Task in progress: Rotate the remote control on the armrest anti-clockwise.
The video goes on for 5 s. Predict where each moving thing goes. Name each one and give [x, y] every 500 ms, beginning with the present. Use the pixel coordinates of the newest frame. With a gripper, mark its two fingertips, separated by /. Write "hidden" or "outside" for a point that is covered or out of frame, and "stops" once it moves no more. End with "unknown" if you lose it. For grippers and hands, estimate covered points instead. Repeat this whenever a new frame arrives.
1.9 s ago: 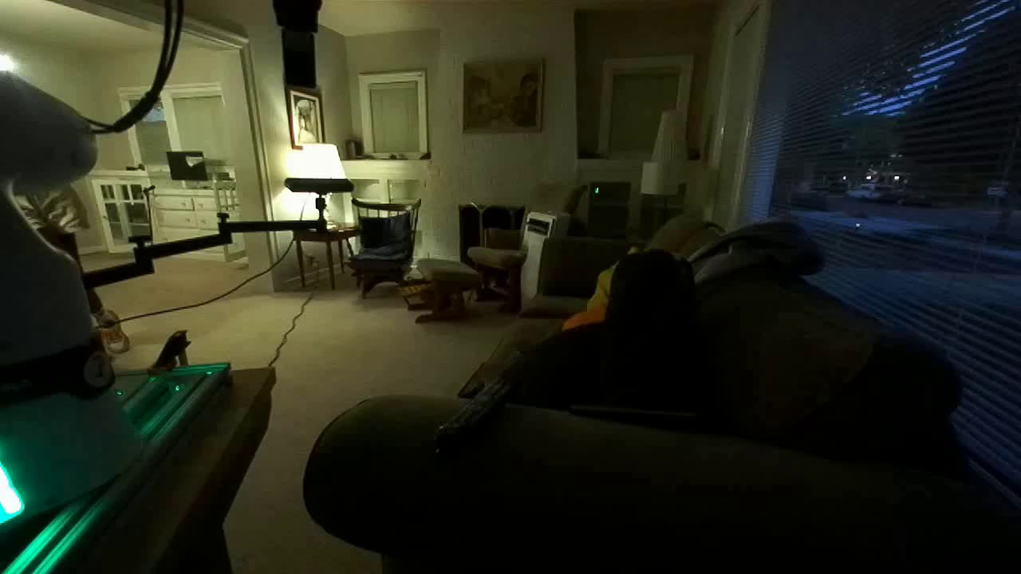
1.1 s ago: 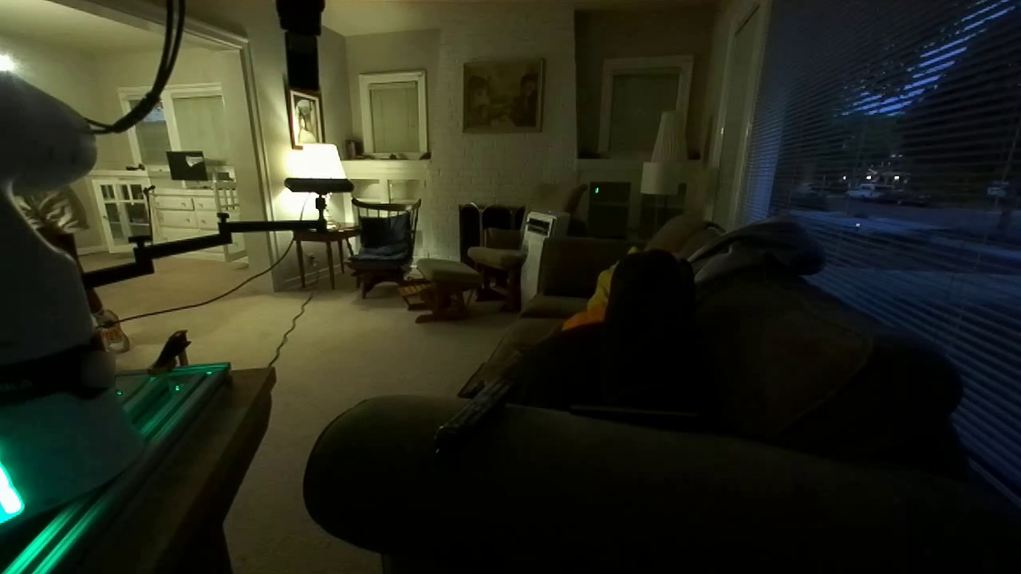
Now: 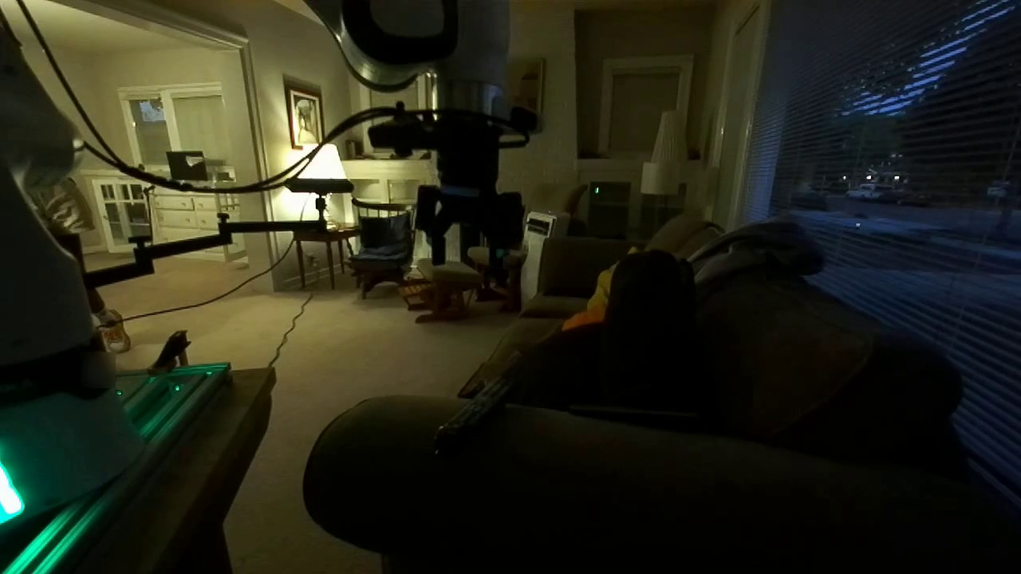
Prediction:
black remote control: [474, 413] [474, 413] [474, 413] [474, 413] [474, 413] [474, 413] [474, 413] [474, 413] [478, 412] [479, 411] [484, 390]
gripper: [495, 275]/[442, 265] [497, 284]/[445, 273] [514, 302]/[463, 294] [510, 336]/[460, 328] [514, 374]/[461, 369] [514, 397]/[460, 391] [515, 405]/[464, 397] [514, 406]/[464, 398] [509, 402]/[479, 399] [509, 402]/[481, 400] [508, 374]/[479, 378]

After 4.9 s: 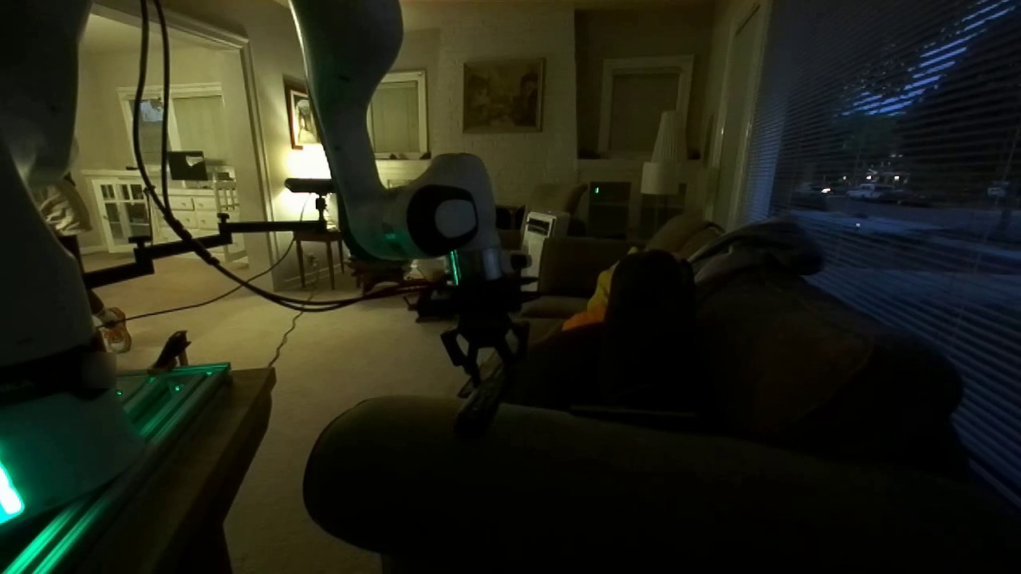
black remote control: [483, 397] [487, 372] [491, 368] [490, 368] [481, 375] [471, 384] [467, 391] [465, 397] [463, 401] stops
gripper: [509, 384]/[480, 386] [500, 354]/[472, 362] [496, 353]/[471, 364] [496, 353]/[471, 365] [484, 362]/[466, 377] [467, 370]/[455, 385] [454, 385]/[445, 401] [454, 386]/[446, 401] [453, 386]/[446, 401] [450, 390]/[441, 405] [448, 391]/[433, 411]

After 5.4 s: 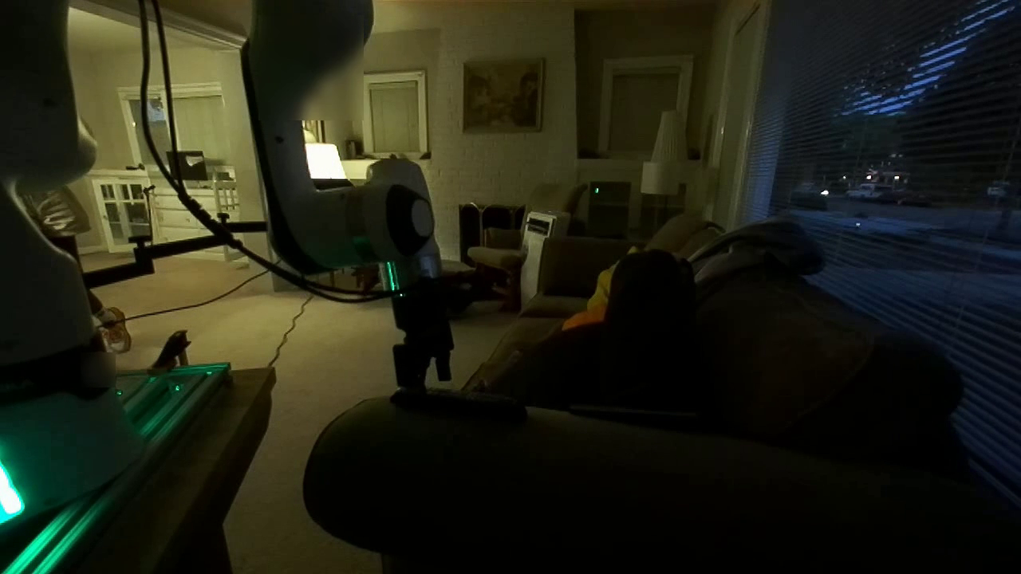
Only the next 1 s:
gripper: [445, 379]/[423, 404] [437, 357]/[410, 377] [439, 316]/[419, 324]

